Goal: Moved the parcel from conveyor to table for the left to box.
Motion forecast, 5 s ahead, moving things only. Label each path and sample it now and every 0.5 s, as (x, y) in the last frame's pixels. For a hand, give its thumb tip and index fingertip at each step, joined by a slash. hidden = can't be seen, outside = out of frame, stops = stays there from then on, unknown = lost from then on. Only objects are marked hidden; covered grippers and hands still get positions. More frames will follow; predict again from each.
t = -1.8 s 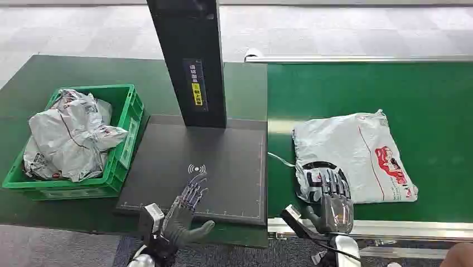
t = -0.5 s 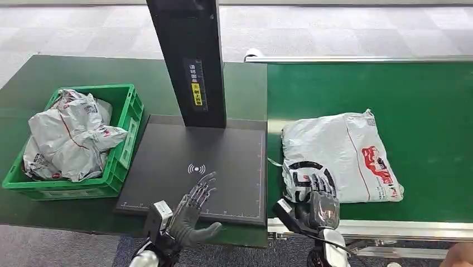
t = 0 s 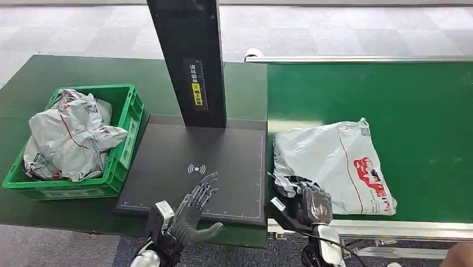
white plastic parcel with red and black print: (333, 169) (326, 177) (302, 160) (277, 147) (250, 152) (222, 157) (199, 164) (199, 180) (213, 190) (223, 191) (227, 190)
left robot hand: (222, 225)/(217, 173) (202, 213)/(193, 164) (176, 190)/(158, 142) (153, 172)/(129, 124) (146, 173)/(125, 122) (140, 175)/(121, 120) (132, 179)/(114, 122) (131, 209)/(112, 154) (156, 236)/(141, 182) (169, 236)/(159, 195) (166, 225)/(163, 202)
right robot hand: (294, 195)/(299, 184) (303, 193)/(312, 189) (276, 154)/(284, 142) (251, 125)/(258, 104) (238, 135)/(243, 101) (224, 145)/(228, 99) (230, 156)/(235, 101) (312, 183)/(324, 138) (354, 202)/(375, 162) (362, 205)/(387, 166) (364, 204)/(389, 167)

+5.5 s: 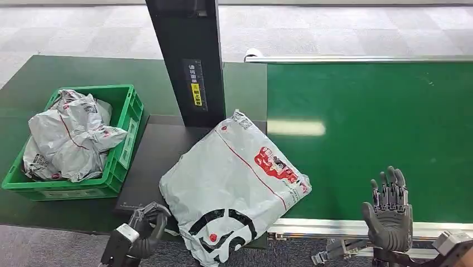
white plastic parcel with red and black print: (231, 189) (231, 189) (231, 189) (231, 189) (231, 189) (232, 190) (234, 191) (235, 190) (237, 190) (237, 190) (222, 176)
left robot hand: (164, 215)/(166, 209) (156, 218)/(147, 188) (155, 221)/(139, 177) (162, 225)/(148, 182) (172, 232)/(160, 188) (197, 248)/(192, 199) (226, 257)/(222, 206) (232, 255)/(236, 209) (232, 256)/(241, 215) (231, 253)/(242, 221) (202, 234)/(212, 205)
right robot hand: (365, 204)/(391, 167) (367, 204)/(393, 167) (369, 201)/(395, 165) (370, 198)/(395, 163) (370, 197)/(395, 162) (373, 195)/(398, 161) (377, 194)/(401, 161) (384, 195)/(409, 162) (389, 194)/(415, 161) stops

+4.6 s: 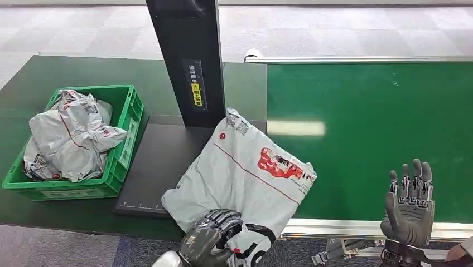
white plastic parcel with red and black print: (237, 190) (218, 173) (199, 155) (180, 138) (44, 90) (10, 102) (72, 124) (69, 130) (60, 139) stops
left robot hand: (231, 252)/(242, 223) (195, 229)/(205, 201) (158, 207)/(168, 179) (122, 184)/(131, 157) (27, 161)/(20, 136) (2, 140)/(0, 122) (56, 129)/(16, 98) (68, 141)/(17, 129) (84, 167)/(52, 124) (105, 163)/(56, 126) (147, 185)/(113, 142)
right robot hand: (389, 193)/(417, 160) (390, 197)/(418, 164) (391, 200)/(419, 168) (392, 204)/(421, 172) (392, 199)/(420, 167) (389, 197)/(415, 163) (386, 192)/(411, 158) (377, 190)/(401, 157) (375, 194)/(400, 163) (372, 192)/(397, 163) (344, 195)/(369, 162)

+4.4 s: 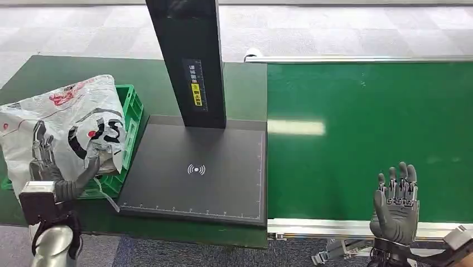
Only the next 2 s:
left robot hand: (97, 159)/(45, 123) (138, 181)/(101, 139) (180, 203)/(158, 155) (213, 221)/(203, 169) (217, 224)/(204, 176)
right robot hand: (378, 192)/(403, 163) (349, 195)/(375, 162) (321, 198)/(347, 162) (297, 201)/(322, 162) (287, 204)/(312, 165)

